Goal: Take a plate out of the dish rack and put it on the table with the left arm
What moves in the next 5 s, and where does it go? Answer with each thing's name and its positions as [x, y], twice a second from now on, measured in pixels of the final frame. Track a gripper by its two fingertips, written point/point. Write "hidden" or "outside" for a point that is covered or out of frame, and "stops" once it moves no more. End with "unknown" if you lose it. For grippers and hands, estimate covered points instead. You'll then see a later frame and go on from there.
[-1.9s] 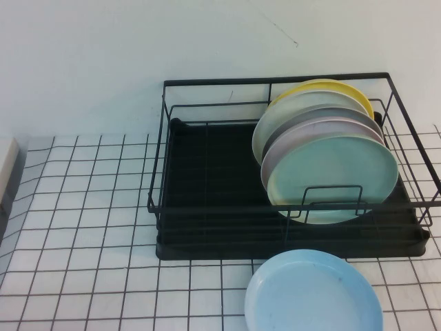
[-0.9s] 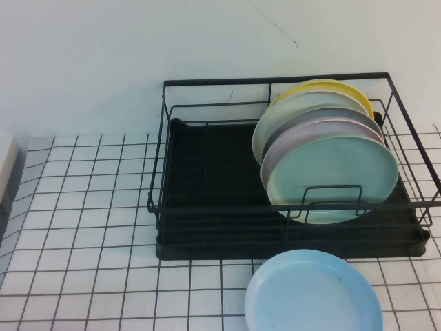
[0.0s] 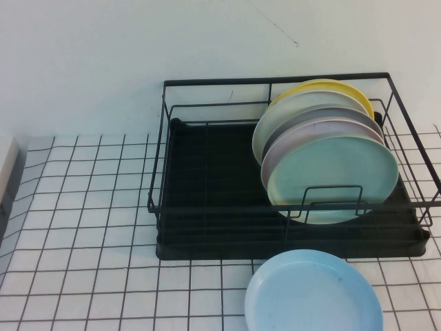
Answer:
teal green plate: [333, 179] [333, 179] [333, 179] [333, 179] [333, 179] [333, 179] [332, 178] [334, 137] [307, 80] [290, 179] [289, 272]
robot's left gripper: outside outside outside [147, 172]/[147, 172] [275, 151]/[279, 156] [277, 148]/[290, 168] [282, 150]/[287, 157] [289, 114]/[291, 116] [257, 9]/[257, 9] [214, 107]/[214, 107] [244, 222]/[244, 222]

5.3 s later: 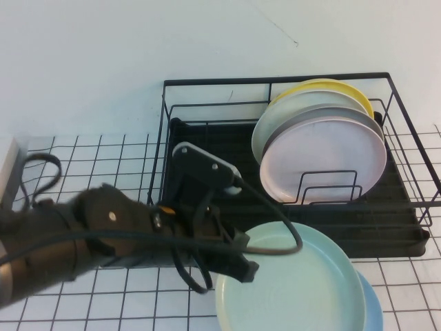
teal green plate: [291, 290] [298, 311] [289, 303] [296, 303] [303, 303] [307, 304] [313, 304] stops
robot's left gripper: [244, 239]/[244, 240] [251, 267]/[251, 267] [241, 257]/[241, 258] [253, 266]/[253, 266] [248, 236]/[272, 249] [269, 212]/[273, 214] [282, 185]/[282, 186] [193, 170]/[193, 170] [92, 140]/[92, 140] [57, 253]/[57, 253] [10, 297]/[10, 297]

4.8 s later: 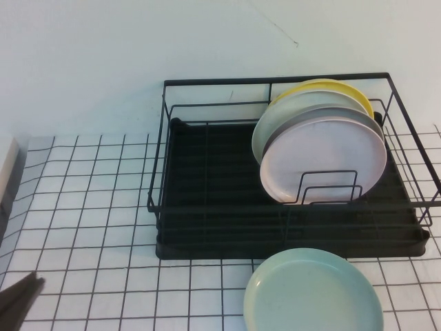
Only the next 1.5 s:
robot's left gripper: [47, 278]/[47, 278] [3, 307]/[3, 307] outside outside

